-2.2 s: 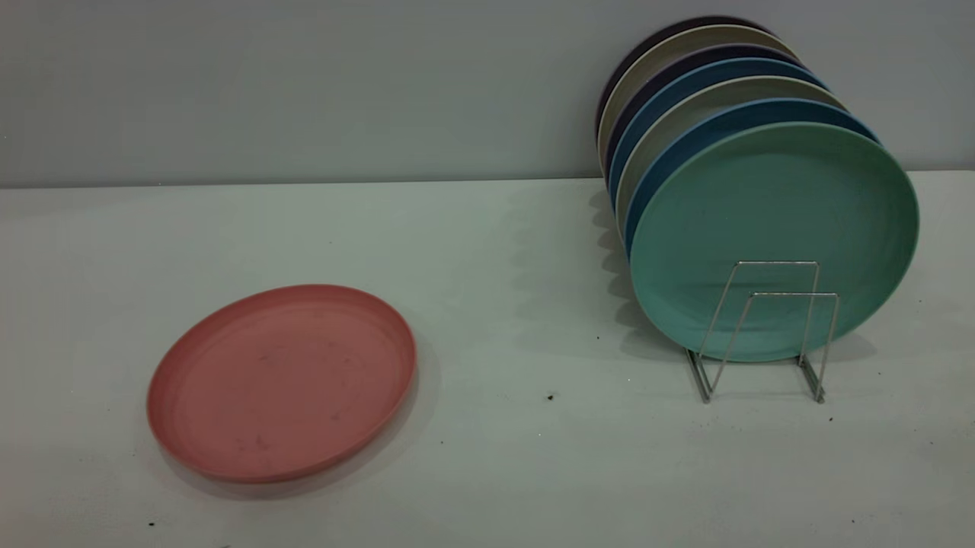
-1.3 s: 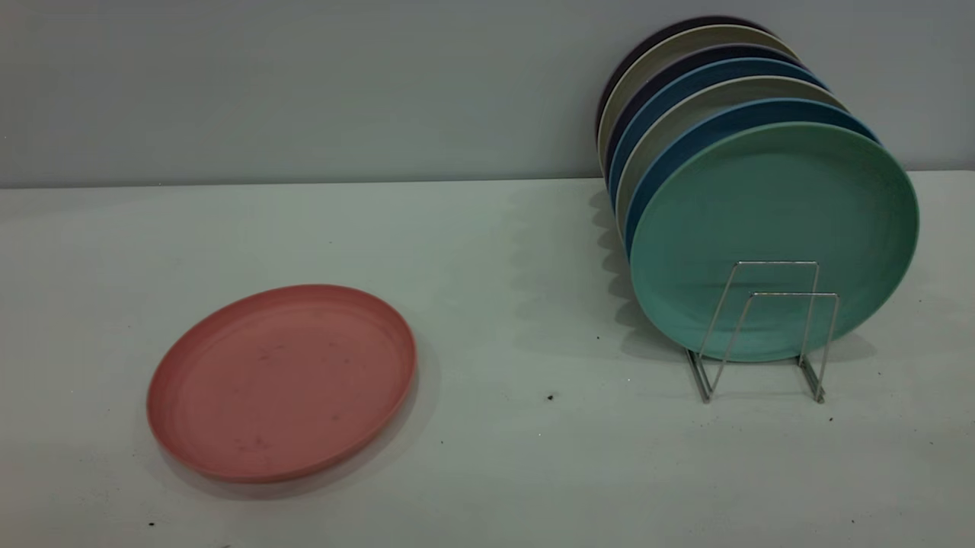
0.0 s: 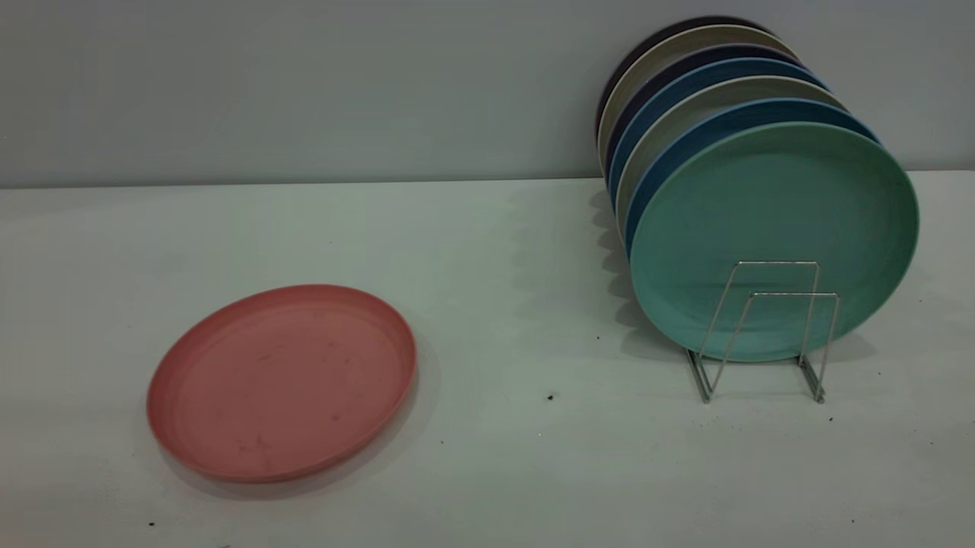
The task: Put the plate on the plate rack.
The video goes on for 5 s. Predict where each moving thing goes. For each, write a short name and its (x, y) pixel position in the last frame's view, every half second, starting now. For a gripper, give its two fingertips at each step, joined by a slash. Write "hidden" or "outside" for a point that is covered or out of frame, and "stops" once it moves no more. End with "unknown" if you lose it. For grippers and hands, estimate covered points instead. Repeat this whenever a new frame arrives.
pink plate: (282, 384) (282, 384) (282, 384) (282, 384) (287, 383) (304, 358) (329, 304) (399, 310) (479, 335) (558, 343) (630, 342)
robot's left gripper: outside outside (29, 306)/(83, 282) (122, 402)/(163, 373) (160, 424)/(197, 395) (190, 410)/(191, 409) (207, 295)/(208, 294) (316, 307)/(317, 307) (386, 320)/(386, 320) (417, 296)/(418, 296) (513, 293)/(514, 293)
robot's right gripper: outside outside outside outside outside outside (922, 198)/(969, 212) (781, 248)/(819, 263) (727, 300)/(759, 317) (718, 292)/(749, 310) (700, 310)/(728, 323)

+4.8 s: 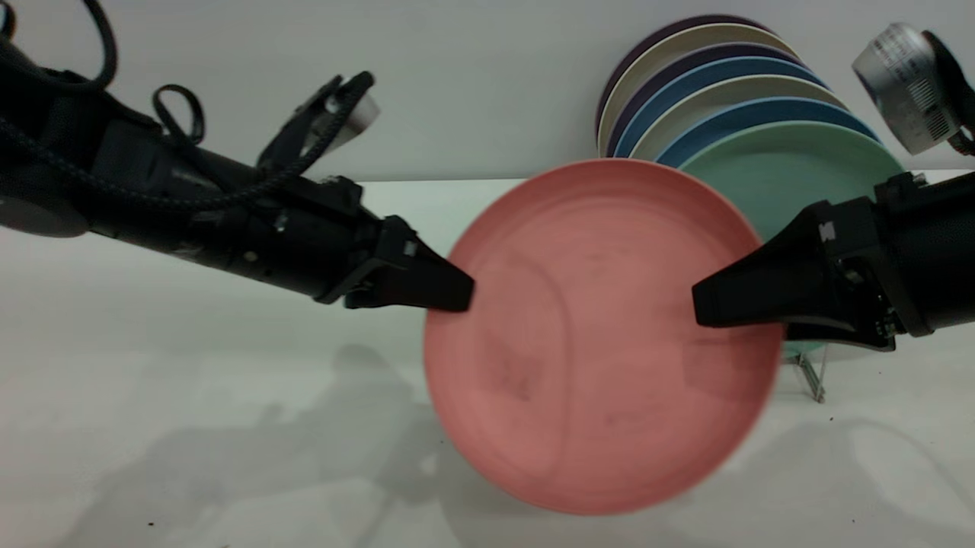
pink plate: (605, 336) (670, 352) (803, 382) (862, 270) (841, 147) (840, 160) (840, 145) (833, 152) (820, 180) (806, 205) (789, 270)
robot's left gripper: (467, 296)/(468, 296) (511, 290)/(513, 290) (331, 257)/(342, 249) (212, 300)/(230, 288) (173, 347)/(195, 338) (168, 351)/(191, 341) (167, 350)/(189, 341) stops
robot's right gripper: (702, 304)/(733, 320) (716, 320)/(726, 324) (846, 349)/(851, 340) (913, 214)/(914, 199) (885, 79)/(884, 63) (879, 105)/(878, 90) (878, 102)/(876, 87) (871, 42)/(871, 28) (849, 100)/(848, 86) (819, 158)/(818, 145) (816, 157)/(819, 118)

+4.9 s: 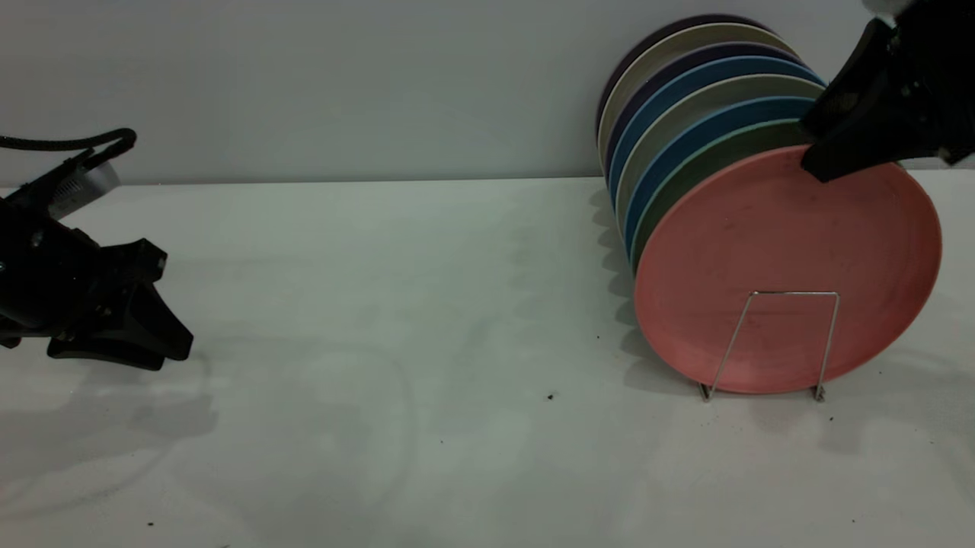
robot's left gripper: (164, 351)/(187, 343) (47, 331)/(77, 327) outside outside outside outside outside outside outside outside outside
robot's right gripper: (815, 166)/(815, 131) (860, 117)/(901, 123) outside outside outside outside outside outside outside outside outside

